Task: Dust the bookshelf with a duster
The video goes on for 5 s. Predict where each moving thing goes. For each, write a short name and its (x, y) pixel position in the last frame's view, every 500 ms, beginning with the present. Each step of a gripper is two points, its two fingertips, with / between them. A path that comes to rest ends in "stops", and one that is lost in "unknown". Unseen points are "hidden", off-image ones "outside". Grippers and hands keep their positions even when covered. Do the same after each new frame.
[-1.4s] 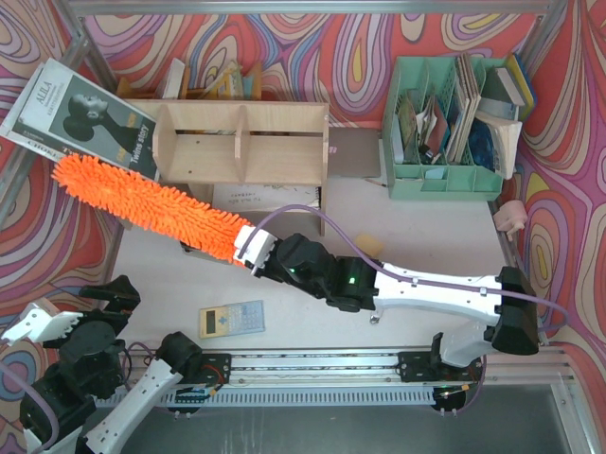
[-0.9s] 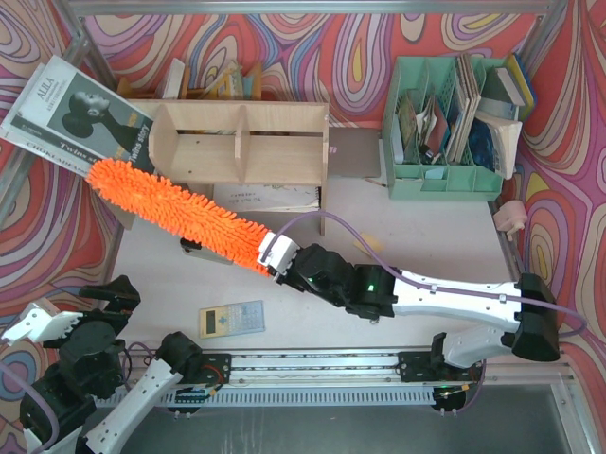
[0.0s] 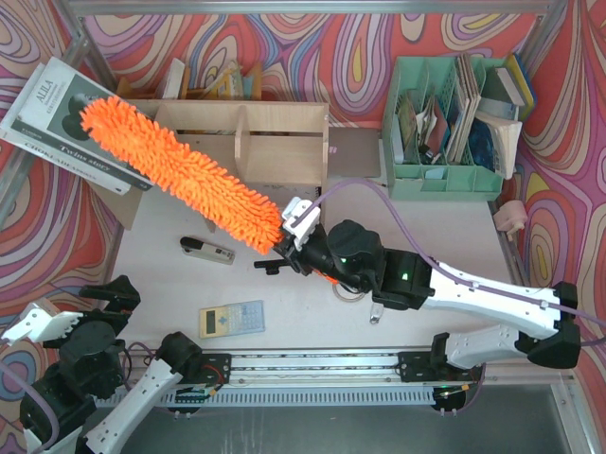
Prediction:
orange duster: (205, 193) (196, 181) (187, 169) (180, 160) (178, 167) (186, 164) (210, 158) (236, 170) (265, 193) (279, 210) (275, 215)
robot's left gripper: (100, 305)/(122, 277) (100, 305)/(123, 276) (100, 305)/(123, 276) (100, 305)/(123, 276) (100, 305)/(123, 276) (100, 305)/(123, 276) (102, 303)/(125, 275) (117, 290)/(147, 266) (158, 276)/(183, 255) (198, 257)/(220, 239) (233, 226)/(254, 211)
robot's right gripper: (272, 245)/(278, 236) (229, 247)/(235, 240) (230, 220)/(239, 216) (213, 228)/(221, 222) (204, 243)/(212, 236) (222, 219)/(231, 215) (258, 201)/(266, 195) (293, 232)/(300, 224) (325, 255)/(331, 247) (329, 264)/(335, 257) (325, 270)/(331, 263)

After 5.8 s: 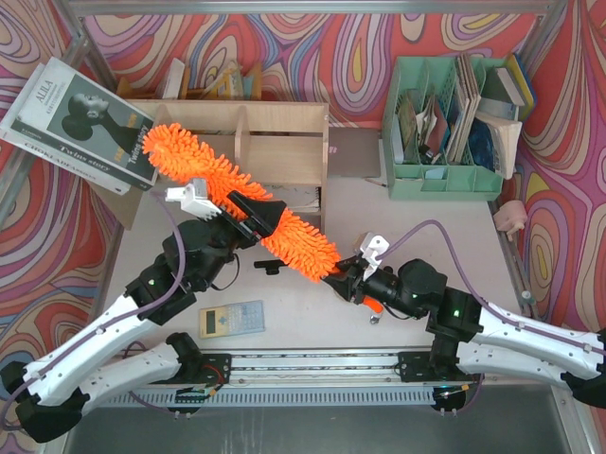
orange duster: (259, 217) (257, 213) (247, 216) (239, 241) (223, 252) (205, 260) (220, 273) (227, 281) (231, 285) stops
robot's left gripper: (261, 212)/(282, 202) (272, 207)/(279, 203) (267, 212)/(271, 209) (256, 232)/(259, 228) (240, 244)/(243, 240) (222, 257)/(225, 252) (232, 266)/(233, 261) (230, 279)/(232, 267) (214, 285)/(220, 257) (177, 258)/(207, 236) (161, 256)/(192, 240)
robot's right gripper: (319, 275)/(324, 267) (320, 275)/(325, 267) (319, 279)/(323, 270) (321, 285)/(325, 276) (325, 277)/(338, 258) (324, 262)/(354, 237) (321, 263)/(350, 238) (320, 262)/(350, 239) (324, 256)/(356, 235) (344, 223)/(381, 219) (378, 211)/(413, 217)

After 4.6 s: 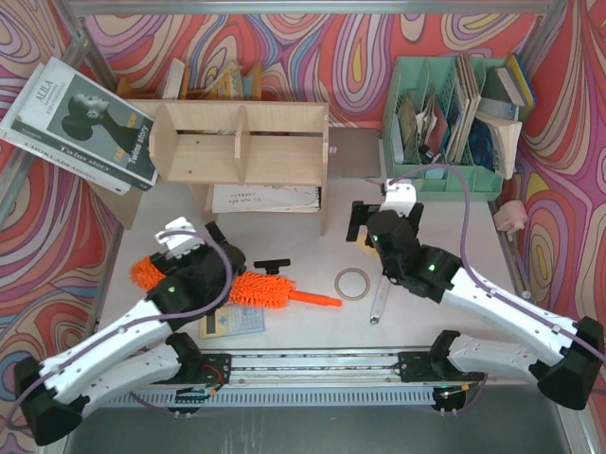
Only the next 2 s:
robot's left gripper: (176, 251)/(209, 232) (158, 254)/(189, 238) (171, 238)/(201, 229) (171, 230)/(202, 222) (172, 232)/(202, 224)
robot's right gripper: (354, 218)/(391, 219) (381, 209)/(417, 214) (396, 214)/(429, 221) (406, 224)/(437, 231) (395, 220)/(425, 221)

